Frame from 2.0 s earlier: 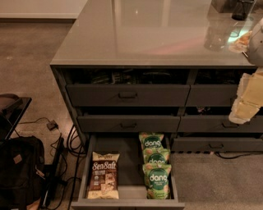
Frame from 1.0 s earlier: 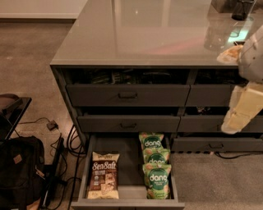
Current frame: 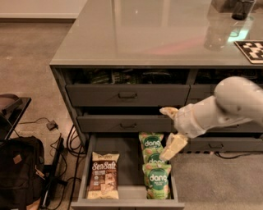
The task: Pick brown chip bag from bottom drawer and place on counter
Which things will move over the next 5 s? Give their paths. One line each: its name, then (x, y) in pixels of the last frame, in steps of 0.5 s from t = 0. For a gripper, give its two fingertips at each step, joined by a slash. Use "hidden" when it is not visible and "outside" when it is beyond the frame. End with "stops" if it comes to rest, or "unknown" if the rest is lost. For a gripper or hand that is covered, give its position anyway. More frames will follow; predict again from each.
robot gripper: (160, 110)/(162, 159) (142, 124)/(140, 166) (127, 139)/(124, 178) (121, 145)/(117, 182) (120, 146)/(116, 182) (119, 147)/(112, 181) (119, 151)/(111, 182) (120, 153)/(112, 182) (117, 156)/(110, 183) (113, 159)/(105, 186) (111, 161)/(103, 188)

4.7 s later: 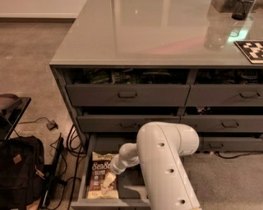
brown chip bag: (104, 176) (104, 176) (104, 177) (104, 177) (104, 178) (104, 178) (104, 176) (103, 177) (107, 178) (114, 172) (120, 160)
robot gripper: (112, 160)/(104, 187) (110, 162)/(102, 189) (109, 165)/(101, 189) (107, 169)/(102, 187) (105, 174)/(102, 184) (105, 175)/(103, 183) (104, 173)/(103, 179) (104, 173)/(103, 177) (108, 174)/(107, 178) (116, 168)/(114, 172) (124, 155)/(122, 159)

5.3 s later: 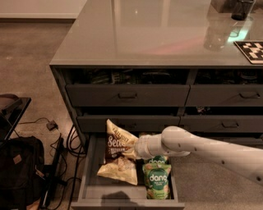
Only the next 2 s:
brown chip bag: (120, 154) (119, 148) (117, 142) (116, 137) (115, 128)
robot gripper: (123, 150)/(122, 154) (122, 144)/(121, 148) (120, 138)/(119, 142) (119, 133)/(118, 137) (118, 126)/(116, 130)

